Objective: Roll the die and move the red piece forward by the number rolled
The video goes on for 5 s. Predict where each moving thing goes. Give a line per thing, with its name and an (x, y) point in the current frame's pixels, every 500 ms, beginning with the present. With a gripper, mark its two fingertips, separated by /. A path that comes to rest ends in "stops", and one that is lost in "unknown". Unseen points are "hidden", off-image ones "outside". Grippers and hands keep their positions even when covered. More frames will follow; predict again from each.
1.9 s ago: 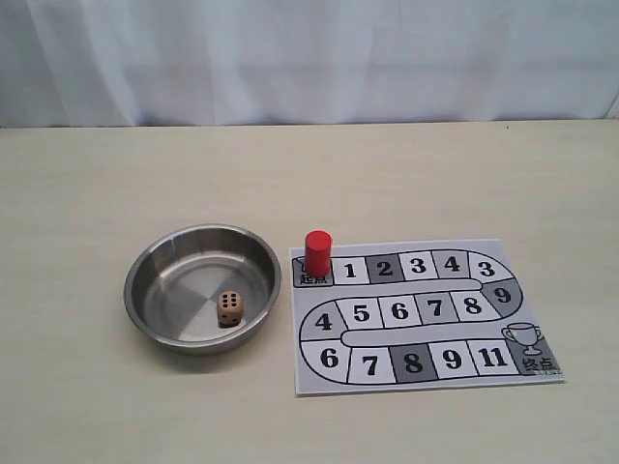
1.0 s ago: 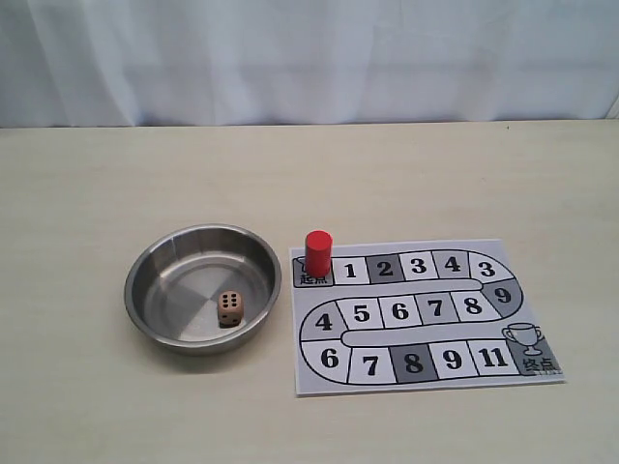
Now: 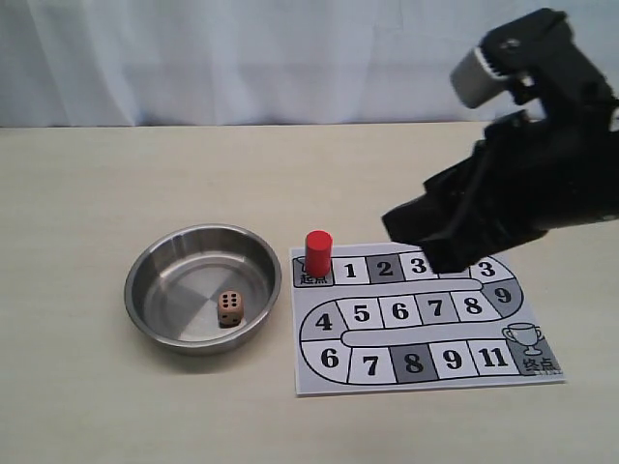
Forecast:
wooden die: (230, 308) (230, 308) (230, 308) (230, 308) (230, 308) (230, 308) hidden hidden (251, 269) (379, 268) (534, 261)
robot's right gripper: (390, 225)/(431, 193) (246, 240)/(288, 210) (195, 274)/(236, 245) (197, 298)/(235, 270) (186, 305)/(231, 273) (197, 306)/(240, 276) (201, 323)/(244, 293) (206, 316)/(236, 296) (198, 266)/(232, 245) (349, 272)/(380, 256) (505, 259)/(540, 252)

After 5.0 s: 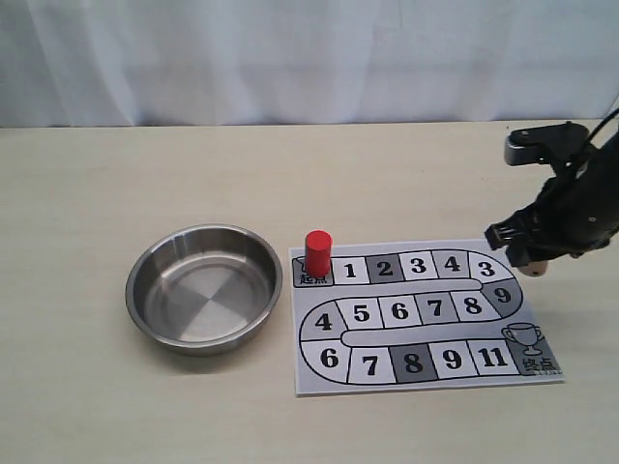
wooden die: (534, 261) (604, 267) (617, 270) (536, 328) (554, 425) hidden hidden hidden hidden hidden hidden
robot's right gripper: (505, 259)/(540, 252) (598, 268)/outside (604, 268)/outside (487, 261)/(546, 257) (524, 270)/(603, 262) (533, 272)/(602, 266) (592, 268)/(596, 268) outside outside outside outside

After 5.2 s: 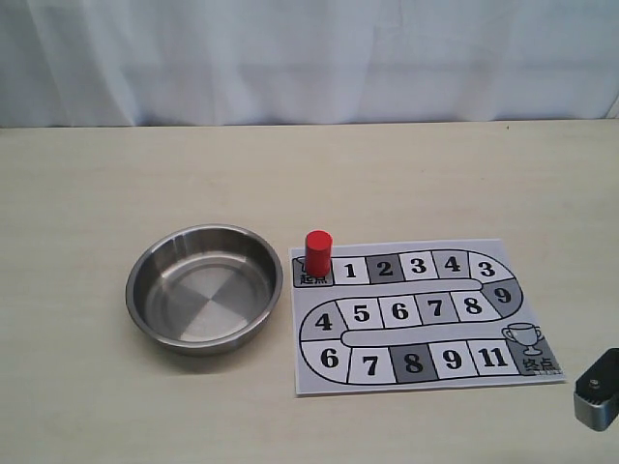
red cylinder game piece: (318, 253) (318, 253) (318, 253) (318, 253) (318, 253) (318, 253) (318, 253) (318, 253) (318, 252) (315, 247) (315, 237)
robot's right gripper: outside outside (526, 382)/(528, 380) (405, 260)/(411, 256) (351, 262)/(395, 241) (313, 227)/(356, 210) (300, 246)/(339, 230) (287, 242)/(326, 222) (295, 261)/(324, 245) (297, 259)/(321, 246) (294, 240)/(319, 226)

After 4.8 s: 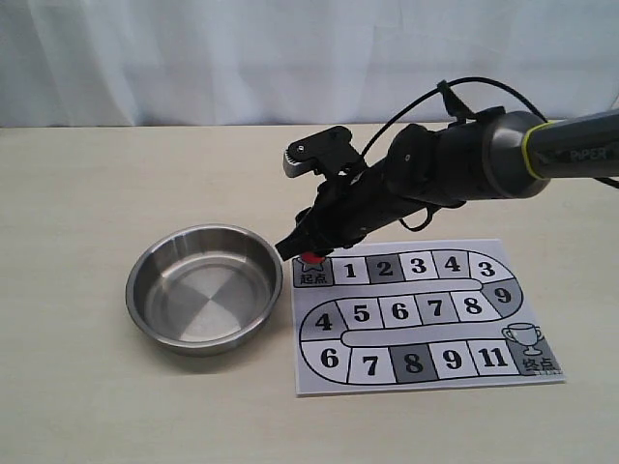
red cylinder game piece: (313, 241) (324, 233) (344, 237) (346, 249) (349, 256) (360, 246) (390, 224) (401, 227) (420, 234) (428, 244) (449, 231)
robot's right gripper: (295, 244)/(319, 231) (308, 233)/(333, 221) (327, 237)/(350, 224) (328, 237)/(352, 224) (330, 263)/(353, 250) (333, 243)/(357, 229) (371, 234)/(396, 224) (373, 254)/(398, 244) (405, 233)/(431, 225) (405, 242)/(430, 233) (437, 230)/(464, 224)

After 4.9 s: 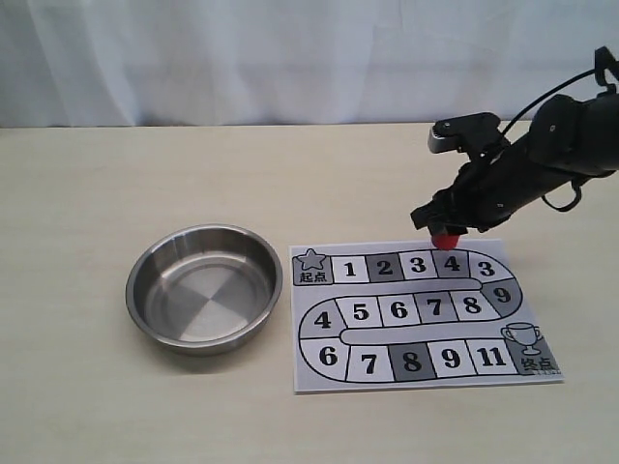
red cylinder game piece: (449, 227) (451, 240) (453, 248) stops
robot's right gripper: (429, 228)/(456, 221) (435, 254)/(462, 248) (434, 252)/(463, 245) (431, 231)/(471, 224) (475, 204)/(498, 200) (562, 225)/(566, 225) (564, 220)/(568, 220) outside outside stops

